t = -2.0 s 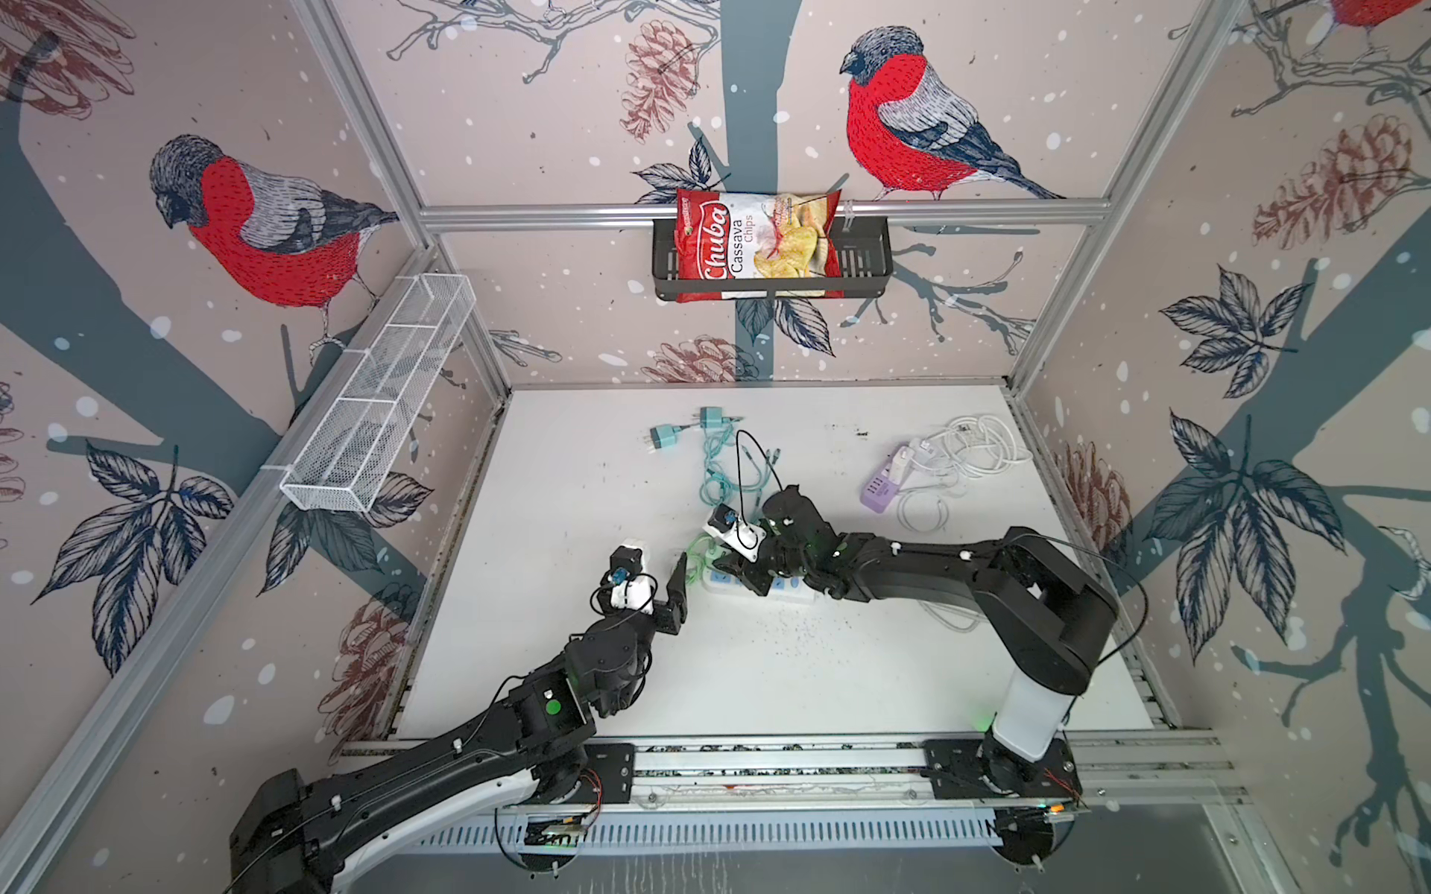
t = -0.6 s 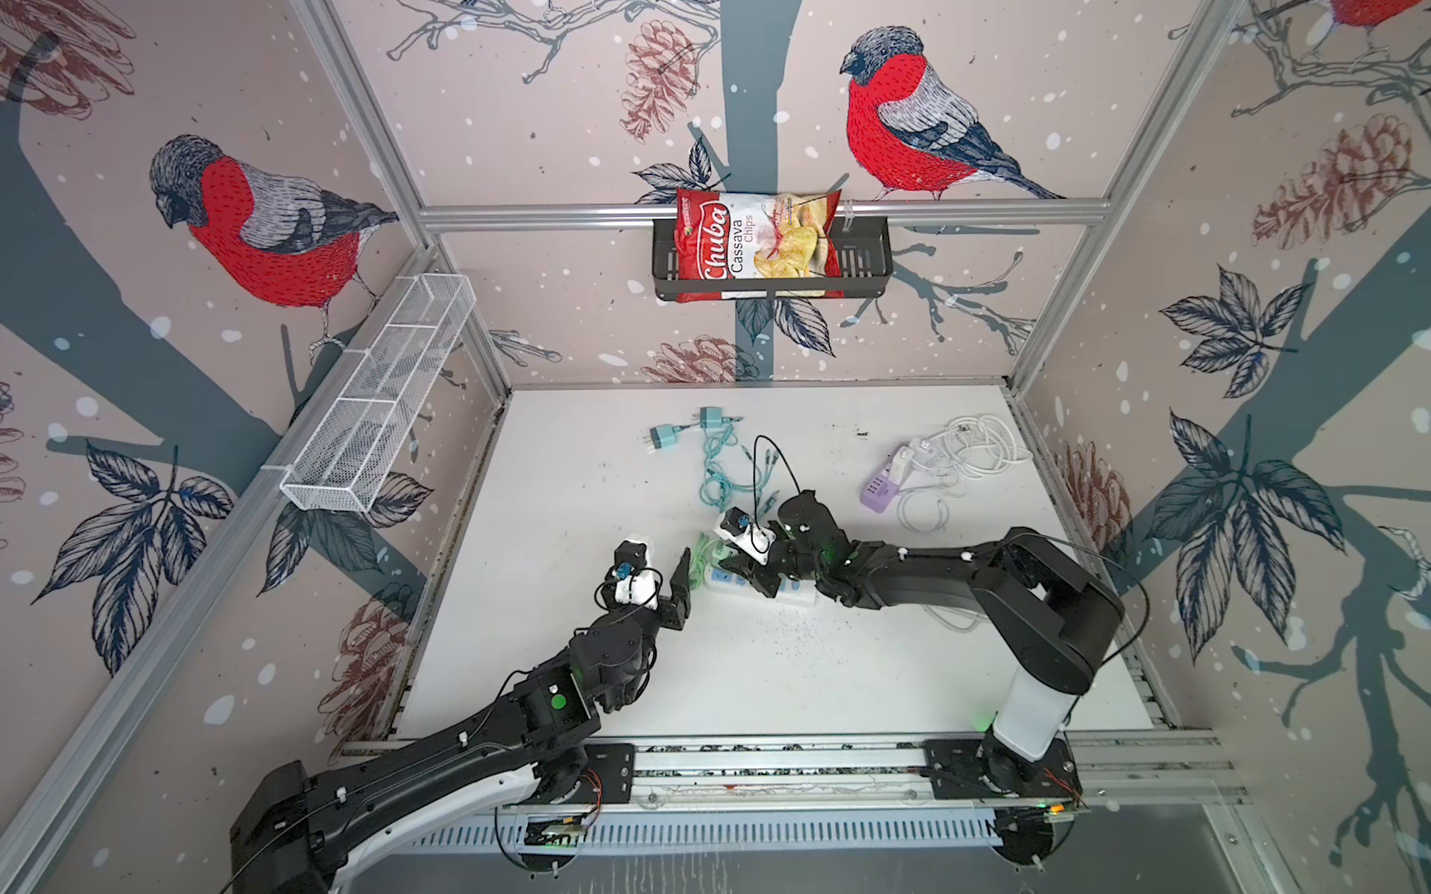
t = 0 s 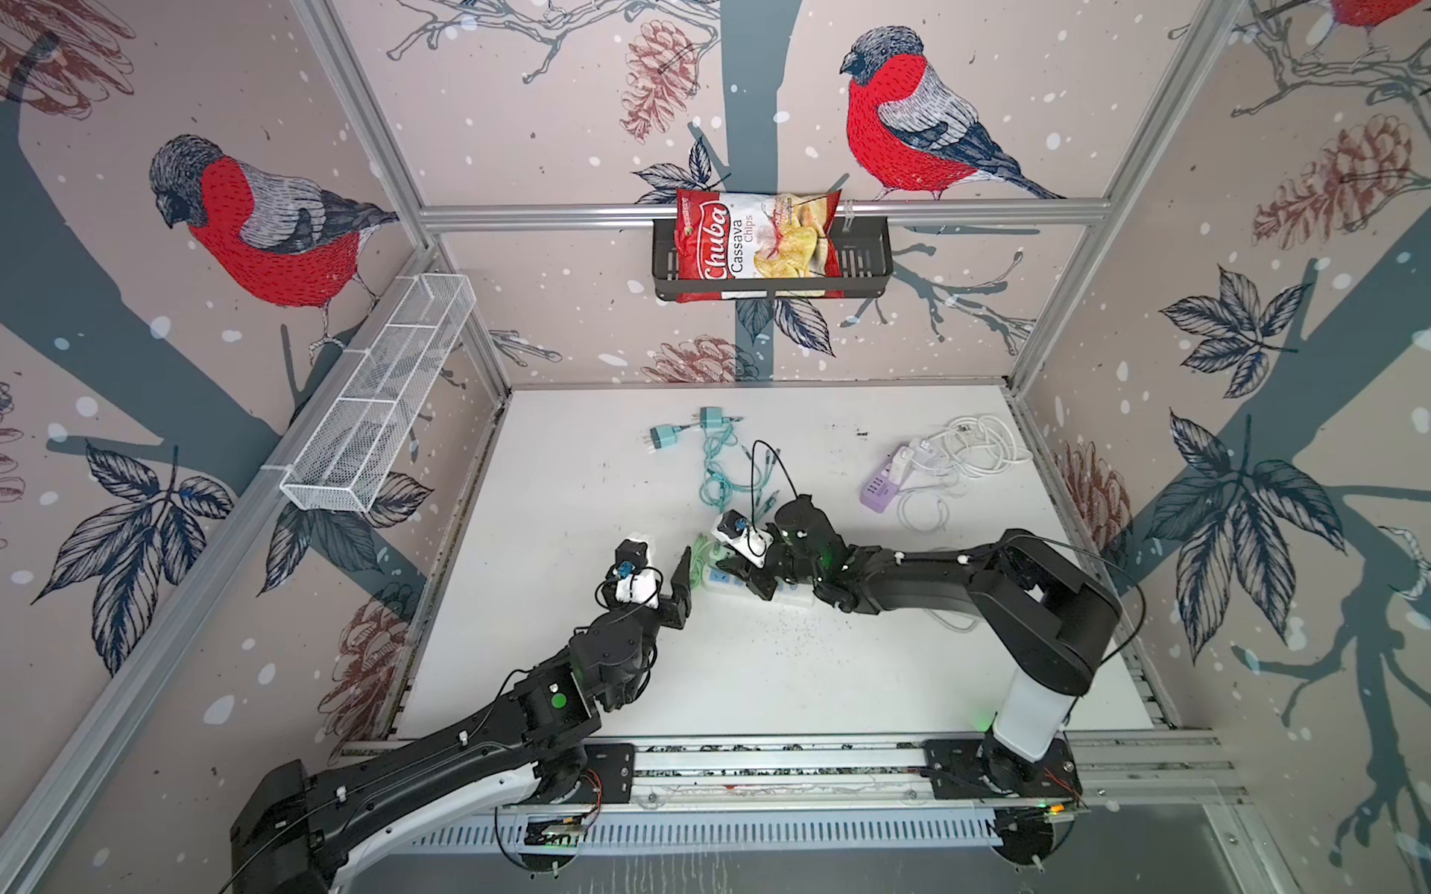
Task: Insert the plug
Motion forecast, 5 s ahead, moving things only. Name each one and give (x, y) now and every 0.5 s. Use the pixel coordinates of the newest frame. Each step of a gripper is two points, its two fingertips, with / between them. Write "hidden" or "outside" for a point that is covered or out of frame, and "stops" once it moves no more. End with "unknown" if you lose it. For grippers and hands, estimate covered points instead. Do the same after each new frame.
robot's left gripper: (649, 542)/(688, 549) (648, 542)/(688, 549) (651, 537)/(691, 544) (651, 532)/(691, 539) (649, 531)/(689, 538) (639, 537)/(680, 543) (632, 541)/(674, 546) (616, 497)/(668, 497) (617, 451)/(662, 454) (628, 419)/(665, 425) (650, 405)/(679, 409)
robot's right gripper: (719, 566)/(724, 554) (715, 566)/(720, 554) (713, 567)/(717, 554) (711, 573)/(715, 560) (706, 570)/(710, 558) (707, 574)/(715, 559) (710, 573)/(721, 554) (742, 573)/(754, 553) (800, 545)/(818, 533) stops

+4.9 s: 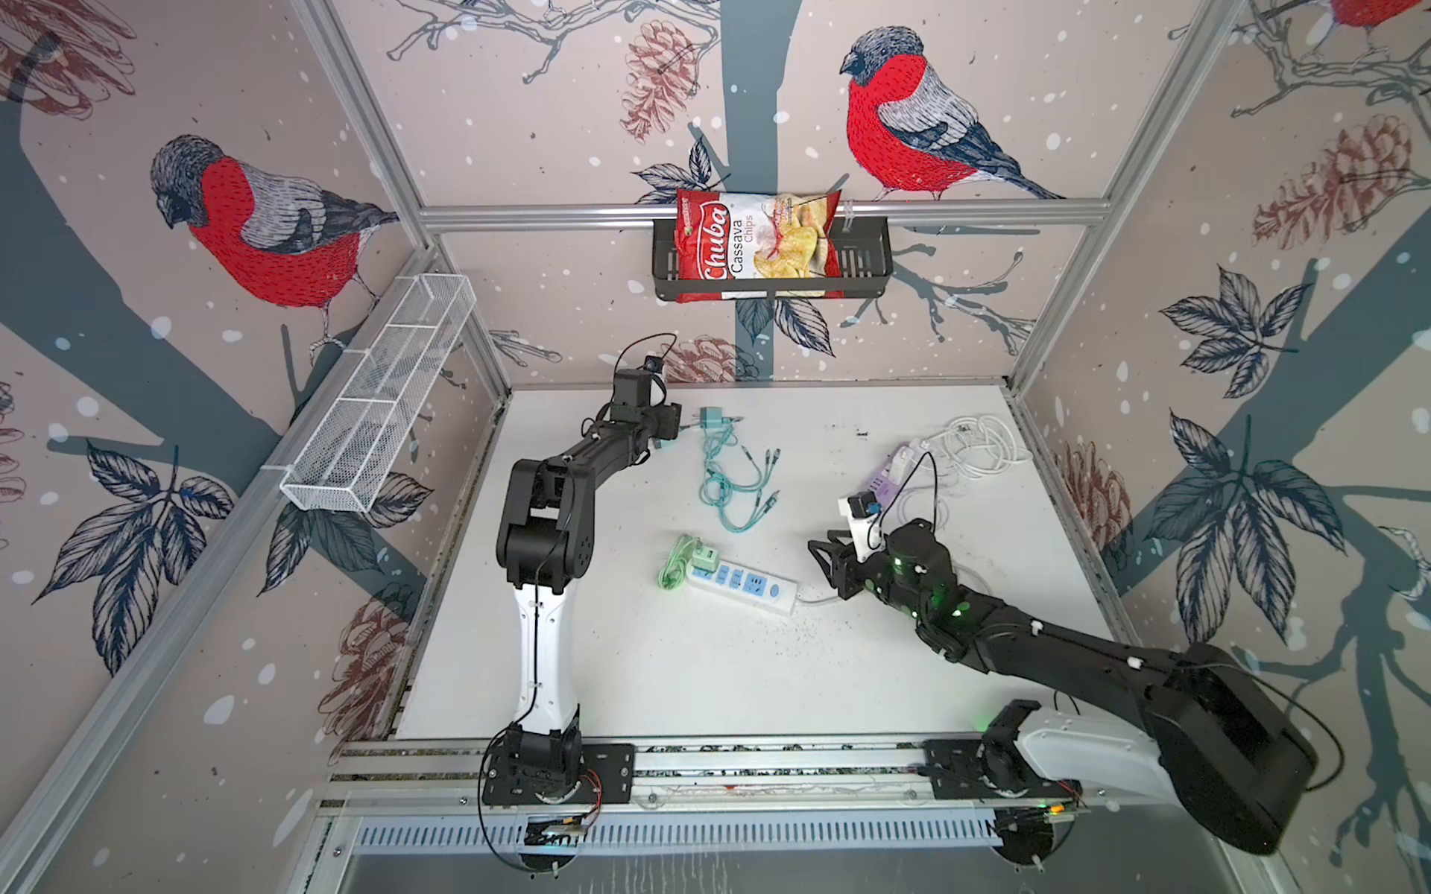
teal charger plug: (664, 436) (664, 437) (667, 453) (671, 481) (675, 485) hidden hidden (693, 465) (725, 460) (769, 465) (790, 472)
robot's left gripper: (647, 405)/(678, 411) (651, 422)/(677, 425) (660, 441)/(684, 442) (659, 471)/(687, 471) (658, 482)/(687, 485) (661, 484)/(690, 491) (668, 479)/(692, 488) (672, 477)/(691, 484) (713, 454)/(732, 464) (766, 468)/(785, 482) (785, 471)/(803, 487)
robot's right gripper: (809, 545)/(827, 535) (807, 546)/(823, 537) (799, 549)/(816, 538) (796, 552)/(816, 539) (791, 552)/(810, 539) (791, 554)/(810, 541) (793, 554)/(812, 540) (806, 535)/(826, 524) (816, 507)/(838, 500) (834, 484)/(851, 480) (827, 489)/(841, 485)

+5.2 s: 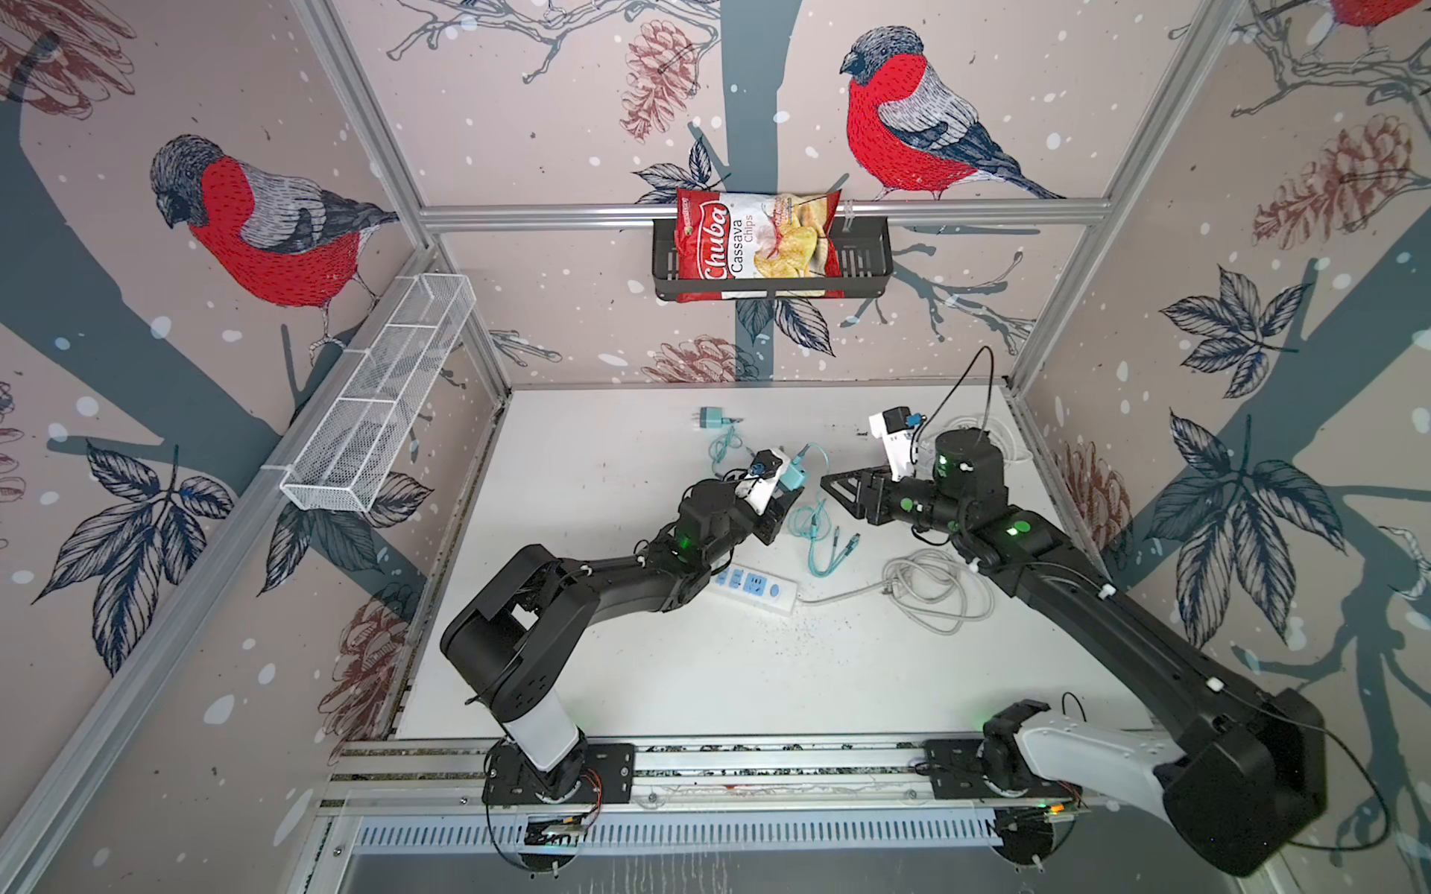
teal charger plug: (791, 476) (789, 480) (788, 485) (790, 488) (791, 489) (793, 489) (798, 489) (819, 485) (843, 497) (861, 526) (864, 537)
robot's left gripper: (783, 473)/(801, 489) (779, 477)/(798, 493) (779, 482)/(797, 499) (781, 481)/(799, 498) (783, 482)/(801, 500) (782, 484)/(800, 502) (783, 483)/(800, 502) (773, 475)/(804, 505) (748, 468)/(783, 494) (678, 493)/(719, 506) (645, 524)/(686, 530)
robot's right gripper: (822, 481)/(837, 478) (815, 474)/(833, 471) (805, 462)/(828, 456) (789, 483)/(809, 475) (785, 487)/(801, 480) (781, 488)/(795, 481) (786, 493)/(794, 489) (800, 489)/(809, 485) (835, 498)/(846, 495) (857, 528)/(869, 525) (866, 530)/(880, 527)

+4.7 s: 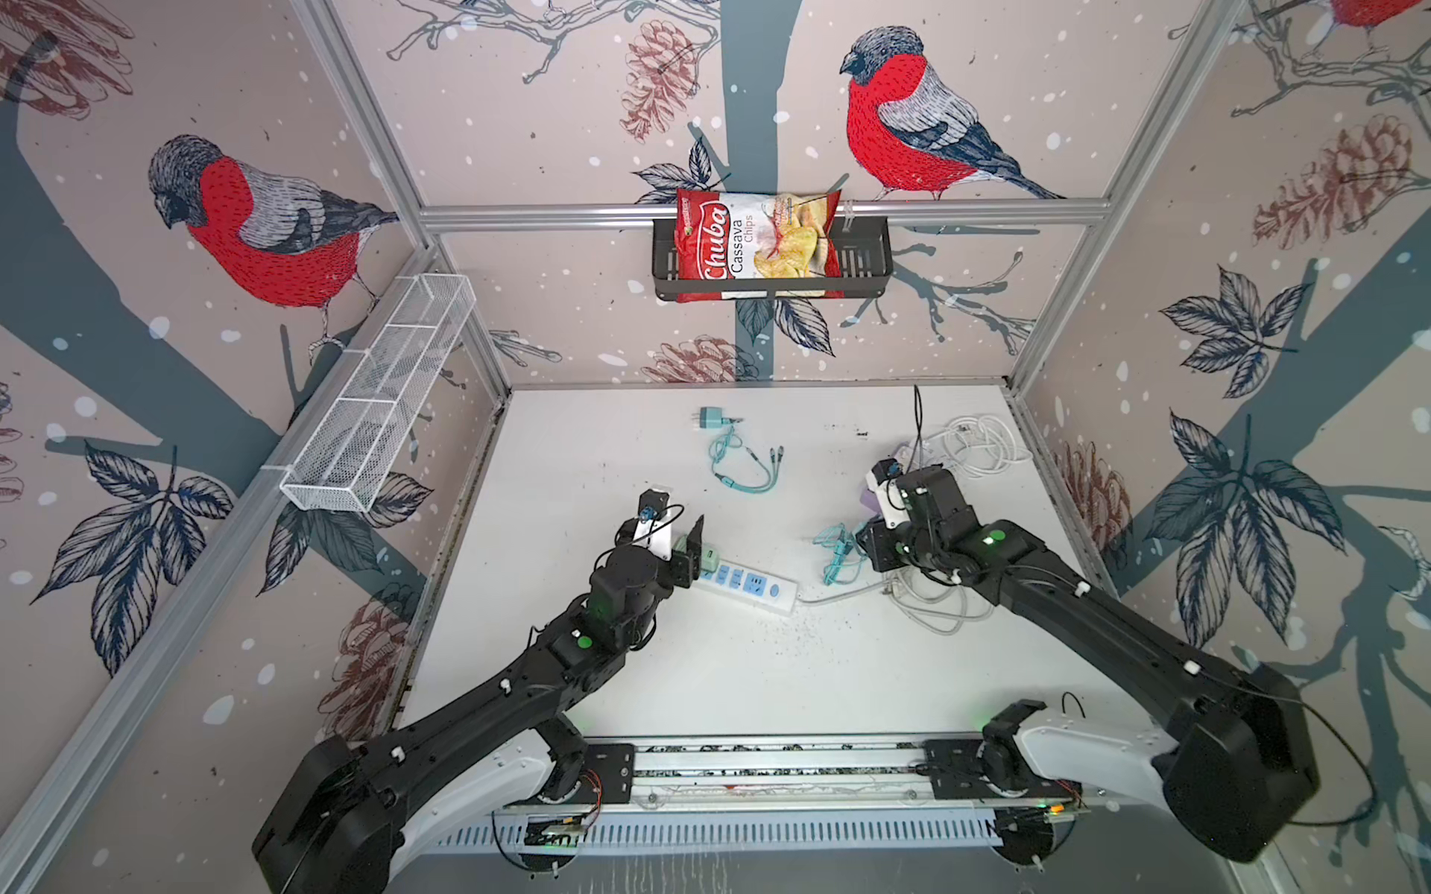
teal charger plug: (865, 536) (864, 538) (826, 545) (784, 549) (760, 554) (749, 558) (750, 561) (763, 568) (769, 570) (767, 573) (758, 593)
robot's left gripper: (659, 509)/(701, 519) (644, 531)/(684, 536) (640, 543)/(680, 548) (637, 547)/(677, 551) (637, 546)/(676, 550) (637, 537)/(672, 539) (649, 529)/(677, 530) (664, 536)/(688, 538) (672, 547)/(694, 549) (679, 564)/(700, 567) (669, 576)/(690, 579)
robot's right gripper: (859, 537)/(871, 534) (865, 530)/(879, 527) (817, 541)/(830, 537) (777, 545)/(790, 540) (752, 558)/(764, 553) (738, 558)/(751, 555) (744, 559)/(757, 557) (758, 565)/(771, 563) (765, 564)/(778, 562) (764, 570)/(777, 567) (749, 590)/(762, 587)

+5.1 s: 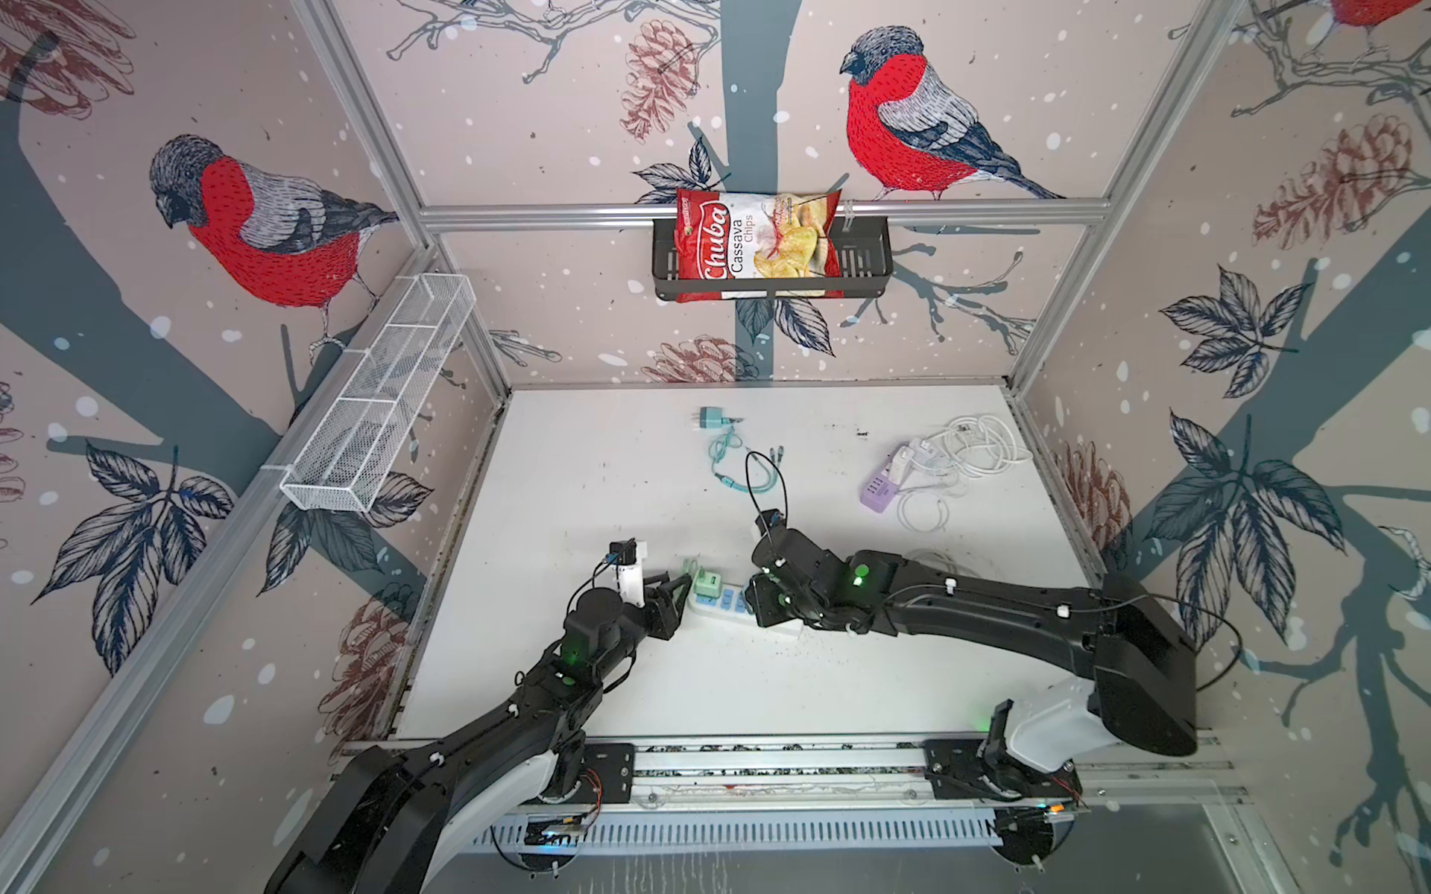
teal charger plug: (756, 597) (761, 627) (787, 621) (797, 594) (793, 582) (780, 579) hidden hidden hidden hidden hidden
robot's right gripper: (748, 595)/(762, 591) (757, 627)/(771, 624) (783, 616)/(797, 615) (794, 593)/(807, 592) (789, 589)/(802, 586) (763, 574)/(776, 571) (747, 571)/(760, 568) stops

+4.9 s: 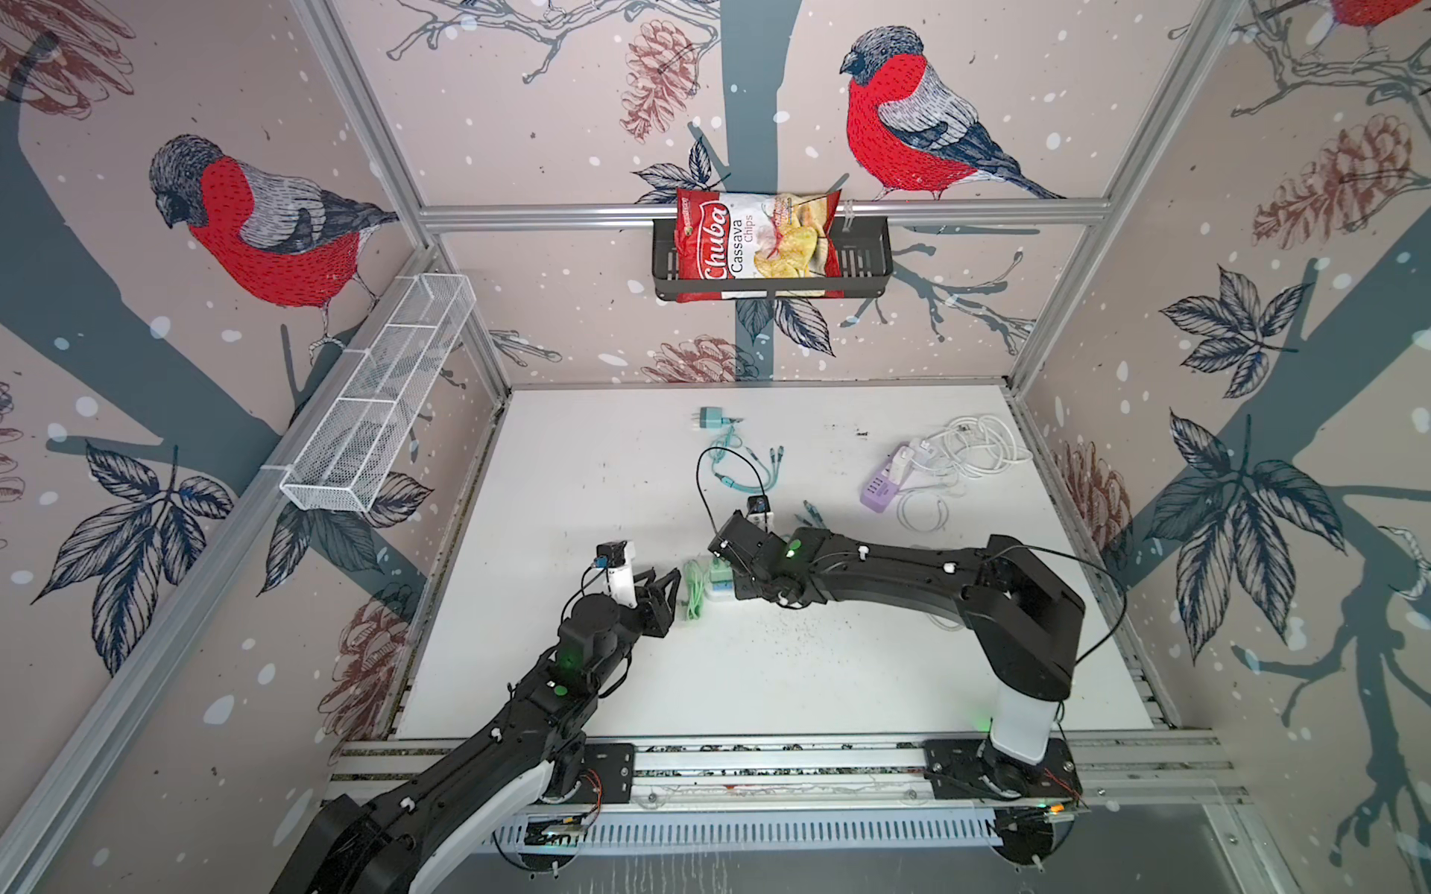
robot's left gripper: (655, 572)/(678, 573) (655, 566)/(678, 567) (651, 567)/(675, 569) (651, 569)/(675, 570) (651, 556)/(676, 557) (654, 521)/(682, 521) (681, 435)/(706, 434) (702, 410)/(720, 409) (702, 408)/(720, 405) (701, 409)/(719, 406) (721, 435)/(739, 433)
robot's right gripper: (751, 574)/(765, 572) (747, 568)/(761, 566) (741, 567)/(763, 564) (743, 556)/(769, 552) (766, 522)/(795, 520) (782, 463)/(807, 462) (762, 448)/(782, 447) (792, 473)/(813, 474) (806, 495)/(829, 496) (819, 513)/(842, 513) (826, 518)/(850, 519)

